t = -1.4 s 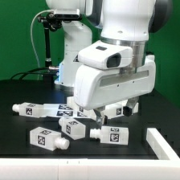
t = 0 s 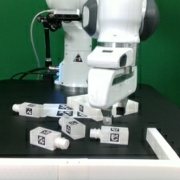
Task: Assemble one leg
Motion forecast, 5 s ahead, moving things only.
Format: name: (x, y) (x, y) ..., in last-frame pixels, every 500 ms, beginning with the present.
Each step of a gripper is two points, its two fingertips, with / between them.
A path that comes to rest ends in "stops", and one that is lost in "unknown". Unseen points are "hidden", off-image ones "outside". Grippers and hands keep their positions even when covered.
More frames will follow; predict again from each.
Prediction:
white table leg with tags: (111, 135) (105, 122) (99, 109) (82, 104) (49, 109) (21, 113) (9, 109) (0, 115) (1, 119) stops
gripper: (110, 125)/(119, 117) (109, 141)/(116, 131) (111, 131)/(114, 127) (61, 100)/(66, 97) (18, 117)/(24, 113) (19, 117)/(25, 113) (2, 104)/(9, 100) outside outside outside/(11, 110) (40, 112)/(60, 106)

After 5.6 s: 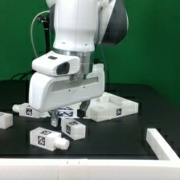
white table leg with tags: (73, 128) (73, 128) (73, 128) (70, 116) (61, 114) (63, 115) stops
white square tabletop: (103, 106) (103, 106) (103, 106) (103, 106) (103, 106) (103, 106) (103, 106) (103, 106) (103, 106) (104, 106) (109, 107)
gripper: (57, 124)/(78, 118) (60, 129)/(82, 123) (64, 131)/(78, 127) (64, 118)/(73, 116) (52, 115)/(61, 113) (59, 118)/(67, 116) (53, 116)/(73, 110) (71, 95)/(89, 91) (72, 114)/(90, 109) (82, 115)/(97, 111) (88, 113)/(91, 113)

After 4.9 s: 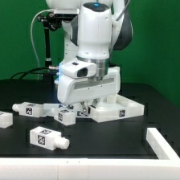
white square tabletop: (108, 107) (112, 105) (118, 100) (119, 103) (119, 105) (118, 108) (121, 125) (117, 135) (118, 142) (118, 143) (119, 145)
gripper: (86, 114)/(93, 112) (91, 110)/(92, 109) (85, 103)/(87, 102) (86, 103)/(88, 103) (82, 108)/(85, 108) (82, 110)/(84, 110) (82, 135)/(85, 135) (78, 134)/(81, 134) (78, 139)/(81, 139) (77, 140)/(80, 140) (78, 149)/(81, 149)

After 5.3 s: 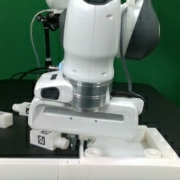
white table leg with tags: hidden hidden hidden (64, 116) (64, 116) (64, 116) (64, 116) (64, 116) (64, 116) (65, 115) (81, 107)
gripper: (78, 151)/(82, 151) (69, 149)/(91, 152) (73, 113)/(103, 115) (72, 115)/(102, 114) (68, 111)/(92, 106) (64, 113)/(87, 108) (62, 113)/(84, 109) (57, 116)/(79, 112) (56, 117)/(78, 114) (59, 117)/(73, 115) (90, 108)/(100, 108)

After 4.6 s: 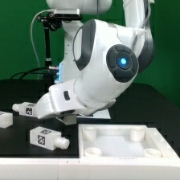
white table leg with tags: (65, 115) (85, 105) (104, 96) (130, 90) (136, 96) (148, 103) (155, 112) (156, 125) (157, 131) (155, 134) (154, 135)
gripper: (61, 117)/(71, 115) (99, 104)/(110, 104) (96, 96)/(109, 97) (121, 89)/(135, 90) (127, 90)/(141, 91) (148, 100)/(162, 99) (143, 104)/(157, 104) (151, 118)/(166, 117) (149, 123)/(163, 123) (147, 130)/(162, 129) (146, 130)/(161, 130)

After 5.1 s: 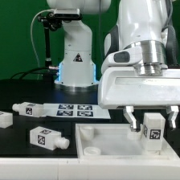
gripper: (141, 131)/(165, 130) (137, 127)/(171, 126) (138, 127)/(173, 127) (147, 127)/(163, 128) (146, 124)/(159, 128) (150, 123)/(158, 129) (144, 125)/(177, 132) (142, 127)/(177, 130) (149, 127)/(165, 130) (155, 127)/(163, 132) (154, 125)/(166, 133)

